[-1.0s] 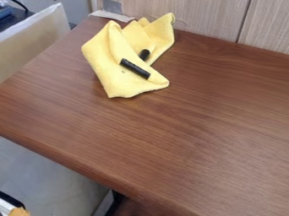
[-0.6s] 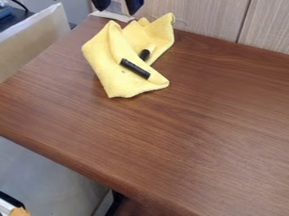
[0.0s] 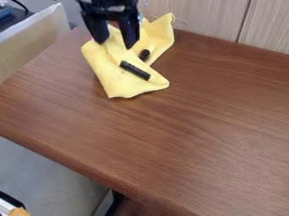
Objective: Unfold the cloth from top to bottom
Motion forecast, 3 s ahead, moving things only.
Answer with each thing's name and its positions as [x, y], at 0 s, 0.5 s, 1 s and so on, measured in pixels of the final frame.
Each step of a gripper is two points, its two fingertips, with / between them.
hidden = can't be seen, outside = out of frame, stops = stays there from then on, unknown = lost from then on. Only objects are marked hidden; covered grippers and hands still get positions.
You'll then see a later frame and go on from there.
yellow cloth with black strips: [127, 58] [128, 58] [129, 59] [128, 58] [126, 62] [117, 69] [109, 73]
black robot gripper: [101, 44]/[129, 49] [109, 54]/[120, 56] [113, 56]/[119, 58] [113, 43]/[119, 45] [89, 57]/[95, 59] [55, 84]/[62, 86] [40, 98]/[51, 100]

